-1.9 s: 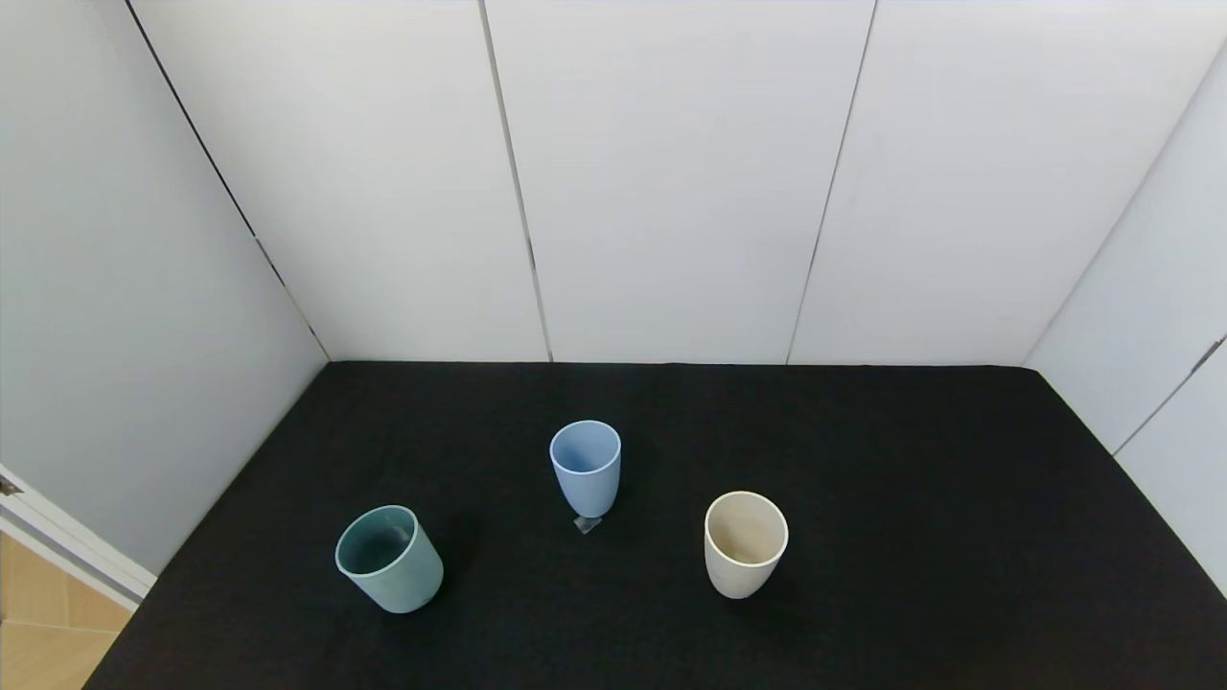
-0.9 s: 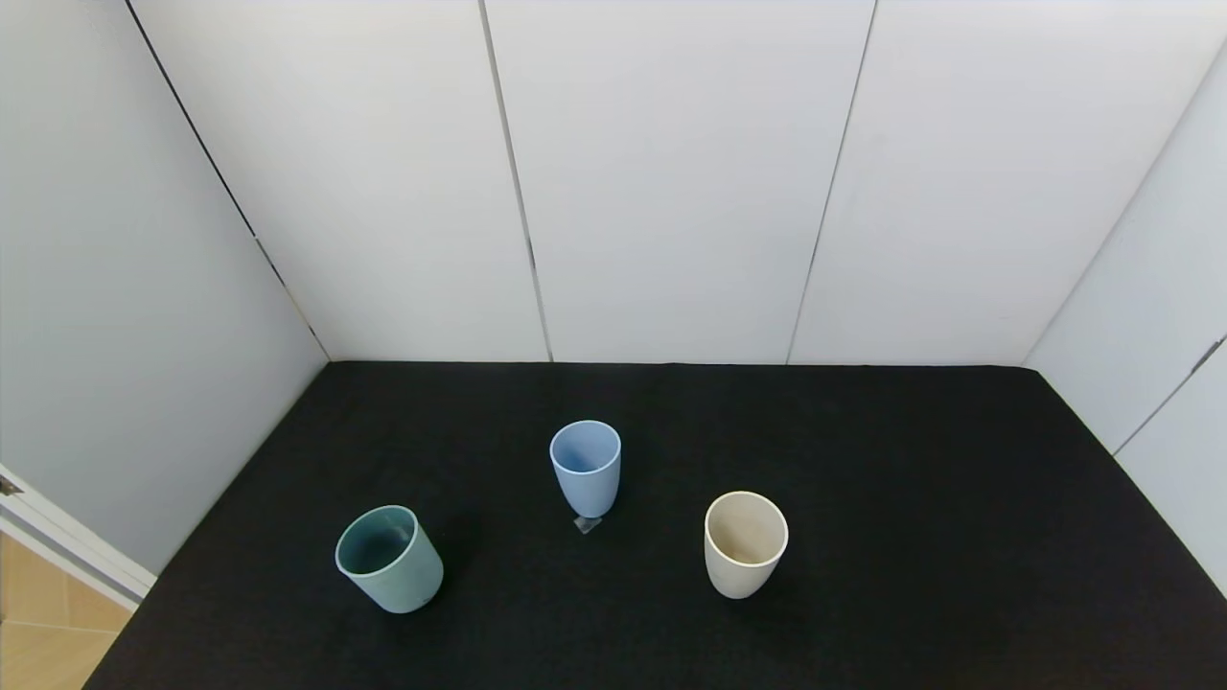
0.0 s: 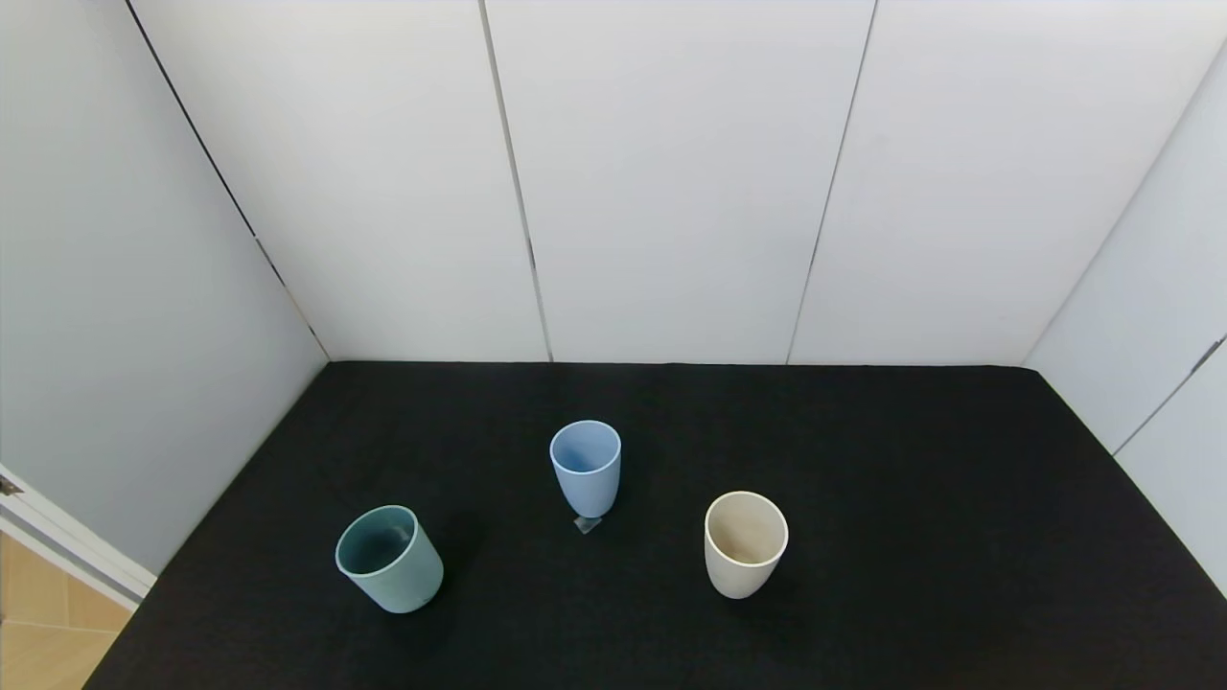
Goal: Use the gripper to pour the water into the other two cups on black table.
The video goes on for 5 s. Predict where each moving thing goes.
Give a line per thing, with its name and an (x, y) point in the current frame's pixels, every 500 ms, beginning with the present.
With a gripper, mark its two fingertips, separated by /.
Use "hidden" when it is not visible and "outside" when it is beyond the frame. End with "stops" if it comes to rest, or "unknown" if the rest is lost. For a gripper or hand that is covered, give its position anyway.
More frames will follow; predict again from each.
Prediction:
teal cup: (389, 558) (389, 558) (389, 558) (389, 558) (389, 558) (389, 558) (389, 558) (389, 558) (387, 544) (385, 529) (387, 510)
robot's left gripper: outside (130, 650)/(256, 687) (233, 622)/(338, 650) (277, 623)/(372, 648) (316, 587)/(404, 608) (340, 558)/(423, 577) (348, 581)/(429, 600) (348, 567)/(429, 585) (358, 550)/(420, 565) (361, 544)/(415, 557) (365, 503)/(418, 515)

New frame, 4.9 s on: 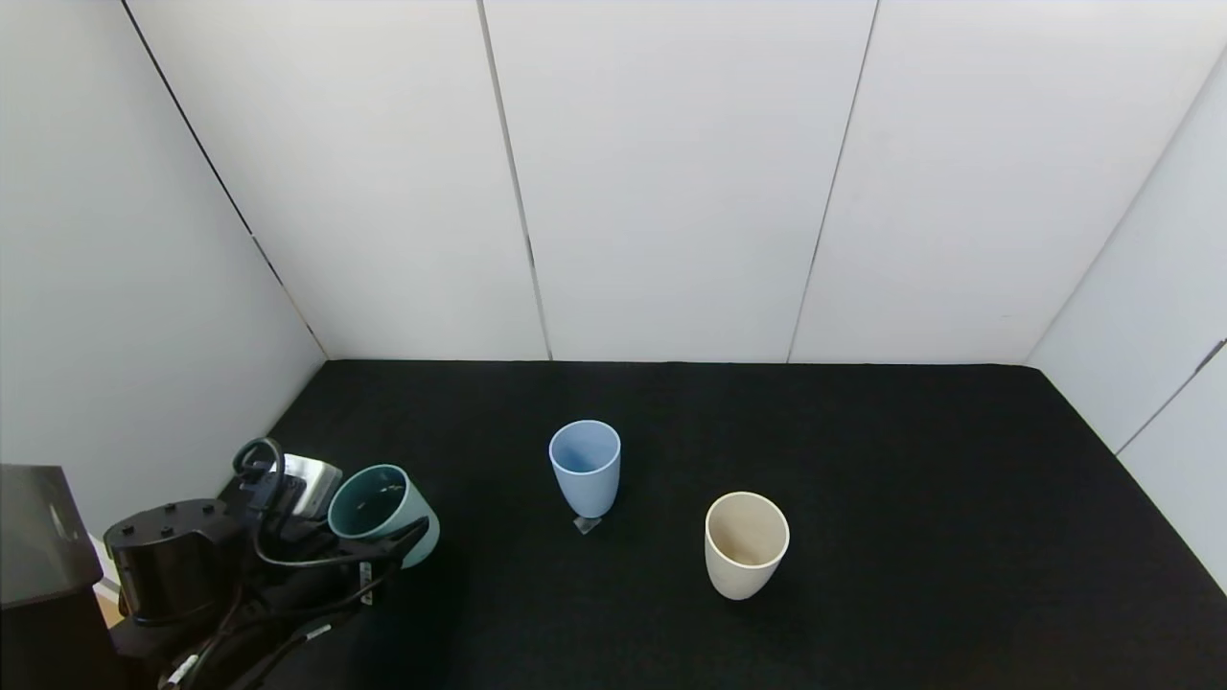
teal cup: (383, 516) (409, 476) (434, 437) (453, 414) (471, 393) (490, 373) (508, 383) (527, 394) (537, 398) stops
robot's left gripper: (364, 509)/(417, 522) (386, 471)/(437, 483) (413, 427)/(462, 444) (437, 392)/(485, 417) (454, 368)/(500, 400) (463, 359)/(504, 399) (475, 358)/(511, 405) (486, 370)/(515, 420) (491, 375)/(514, 426) (491, 366)/(511, 419) (490, 358)/(510, 412)

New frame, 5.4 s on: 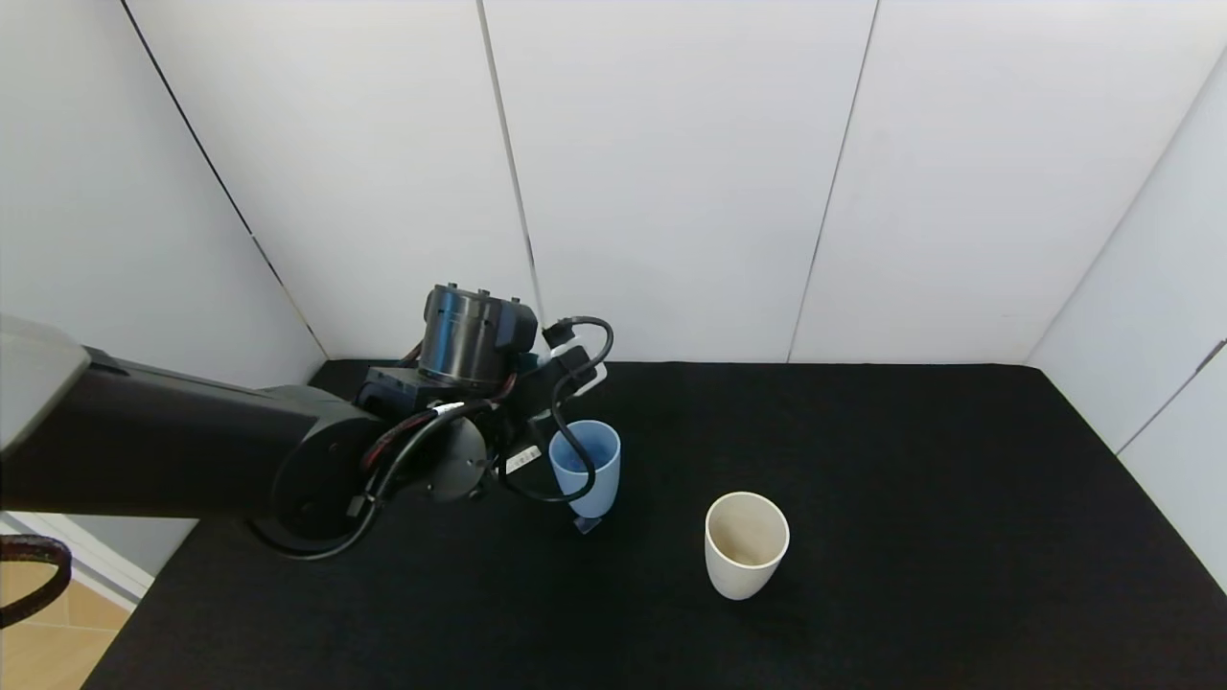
teal cup: (541, 393) (551, 393) (636, 413) hidden hidden hidden hidden hidden hidden hidden hidden
robot's left gripper: (489, 369)/(520, 419) (510, 384)/(550, 432) (591, 392)/(632, 451) (660, 427)/(693, 491) (665, 442)/(685, 507) (665, 438)/(674, 505) (672, 423)/(671, 490) (672, 413)/(667, 480) (674, 411)/(667, 479) (675, 412)/(670, 480) (675, 434)/(691, 500)

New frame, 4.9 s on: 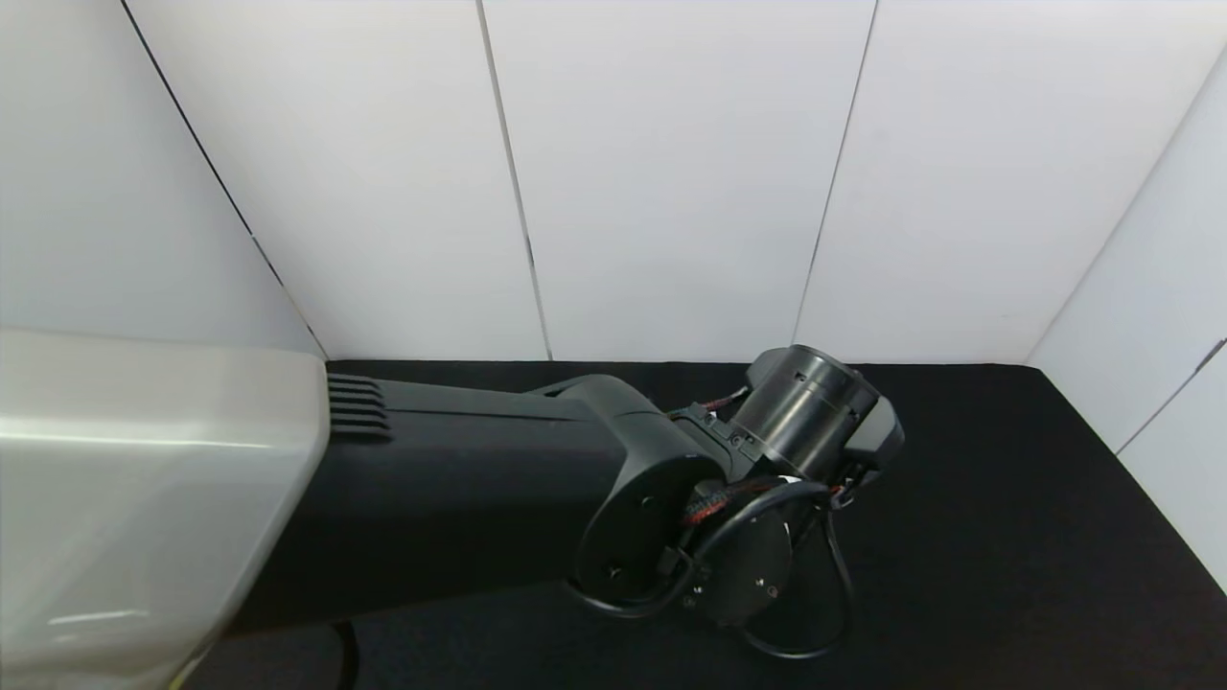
teal cup: hidden hidden hidden hidden (398, 410) (420, 440) (435, 469) stops
robot's left gripper: (675, 426)/(685, 493) (638, 457)/(676, 521) (541, 433)/(604, 468) (383, 394)/(442, 401) (369, 400)/(425, 403) (402, 446)/(451, 450) (412, 468)/(460, 472) (413, 469)/(460, 474) (406, 459)/(470, 466) (400, 455)/(471, 464) (371, 472)/(451, 483)

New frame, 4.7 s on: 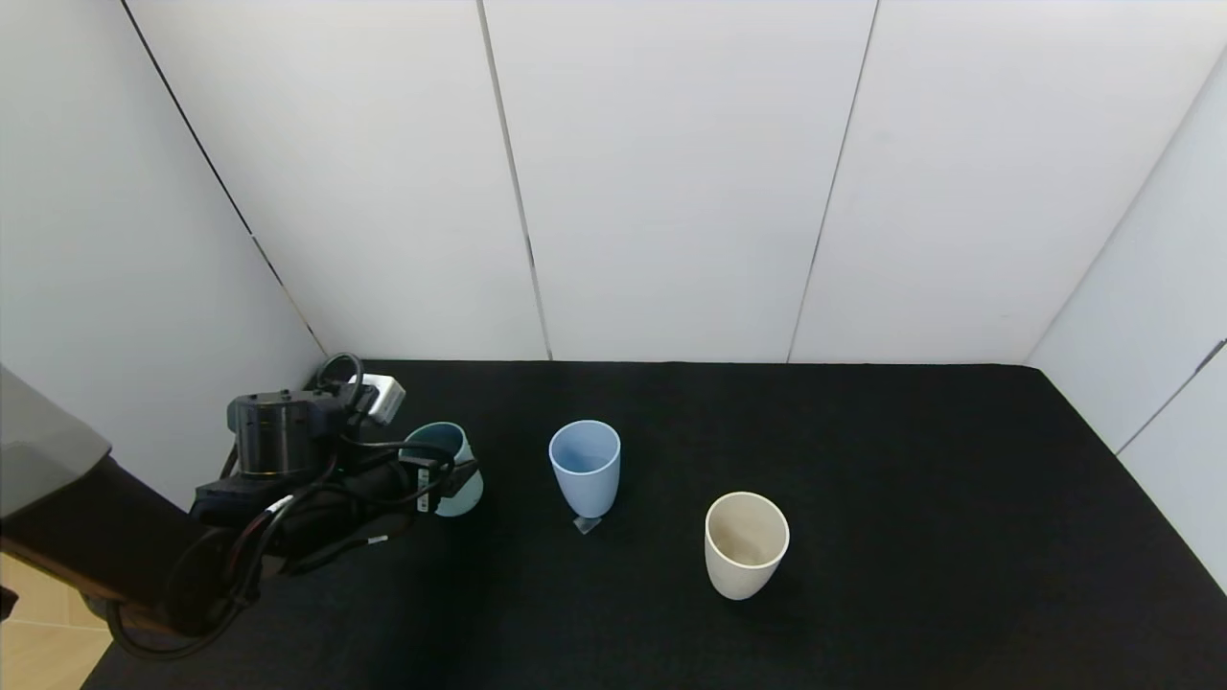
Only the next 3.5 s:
robot's left gripper: (395, 456)/(468, 465) (354, 480)/(438, 491) (270, 530)/(374, 546) (169, 609)/(295, 626) (60, 688)/outside outside outside outside

